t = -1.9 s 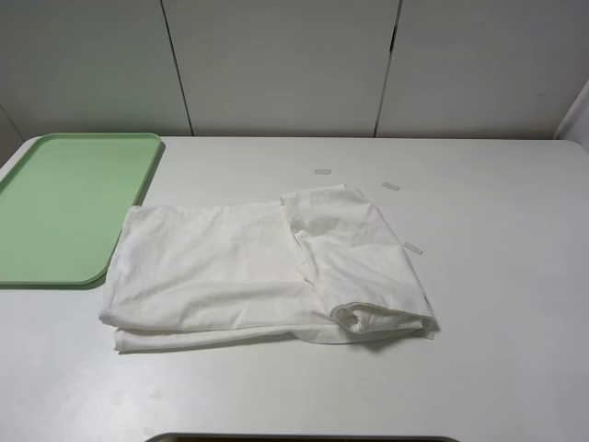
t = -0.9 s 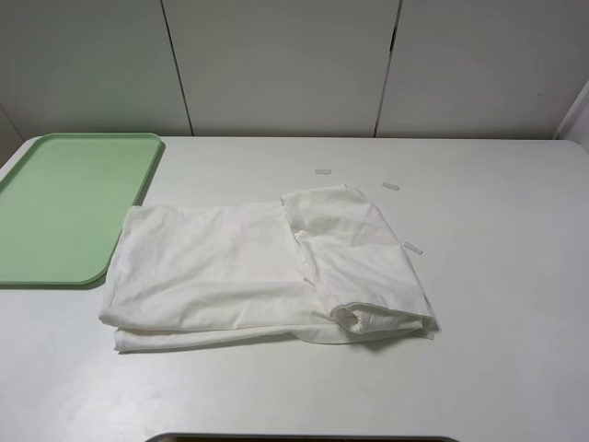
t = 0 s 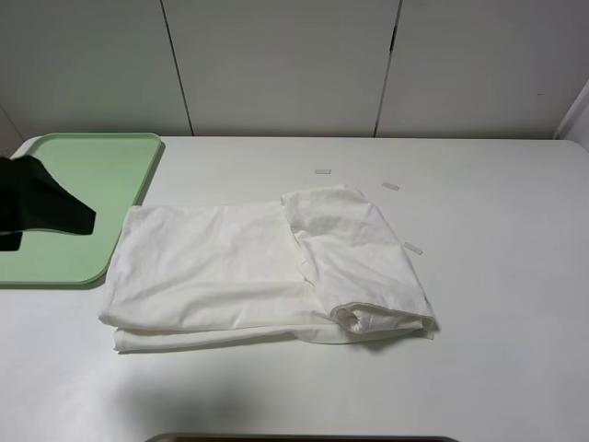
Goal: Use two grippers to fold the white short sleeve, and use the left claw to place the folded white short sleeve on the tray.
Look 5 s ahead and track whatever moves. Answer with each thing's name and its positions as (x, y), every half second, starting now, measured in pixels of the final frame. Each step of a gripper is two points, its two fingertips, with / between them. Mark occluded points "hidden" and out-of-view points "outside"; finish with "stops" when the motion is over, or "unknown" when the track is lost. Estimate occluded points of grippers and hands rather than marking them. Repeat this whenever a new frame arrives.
white short-sleeve shirt: (267, 271) (267, 271) (267, 271) (267, 271) (267, 271) (268, 271) (271, 271) (261, 278) (202, 298) (206, 299) (257, 296)
left gripper: (93, 224)/(18, 243) (127, 295)/(58, 311) (139, 301)/(74, 316) (147, 307)/(86, 321) (153, 307)/(95, 319) (172, 290)/(116, 298) (174, 287)/(158, 289) (162, 288)/(154, 289) (98, 286)/(90, 287) (120, 275)/(113, 277) (204, 258)/(197, 260)

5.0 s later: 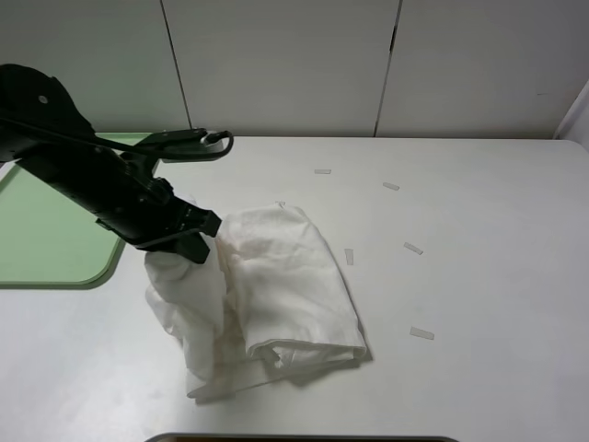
white short-sleeve shirt: (257, 296) (276, 295) (276, 293) (276, 292) (275, 291) (275, 291) (275, 291) (275, 291) (280, 293) stops
left gripper: (204, 258)/(197, 260) (265, 248)/(257, 250) (288, 238)/(268, 239) (311, 229)/(279, 228) (322, 229)/(279, 226) (289, 256)/(247, 252) (274, 259)/(250, 256) (276, 269)/(266, 269) (305, 292)/(298, 292) (359, 296)/(352, 297) (387, 284)/(380, 286)

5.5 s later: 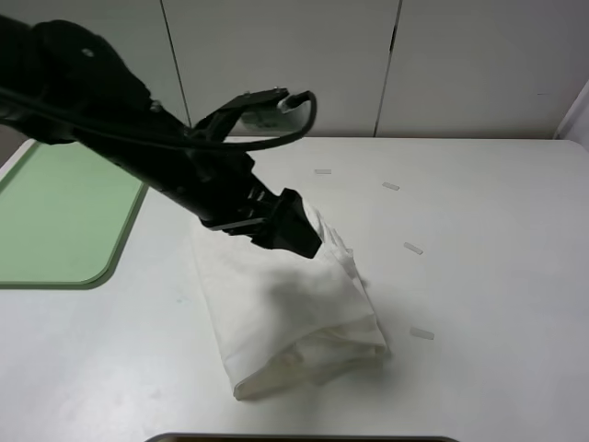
white short-sleeve shirt: (281, 291) (281, 291) (281, 291) (281, 291) (281, 291) (270, 287) (253, 280) (236, 274) (141, 234) (87, 204) (58, 184)
left gripper: (317, 251)/(307, 253) (212, 279)/(164, 289) (181, 291)/(120, 310) (192, 265)/(136, 294) (205, 283)/(150, 308) (207, 278)/(163, 297) (200, 258)/(175, 270) (194, 238)/(186, 242) (115, 202)/(109, 206) (64, 183)/(58, 188) (39, 167)/(34, 172)

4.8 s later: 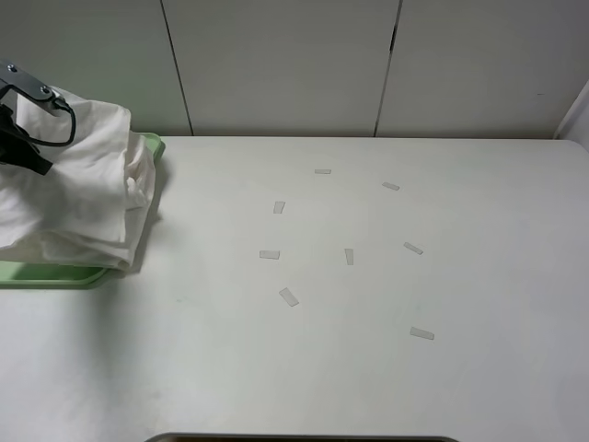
white short-sleeve shirt: (67, 187) (45, 179) (44, 195) (44, 202) stops
left gripper: (49, 168)/(43, 173) (25, 165)/(19, 170) (26, 145)/(12, 151) (41, 101)/(25, 111) outside outside outside outside outside outside outside

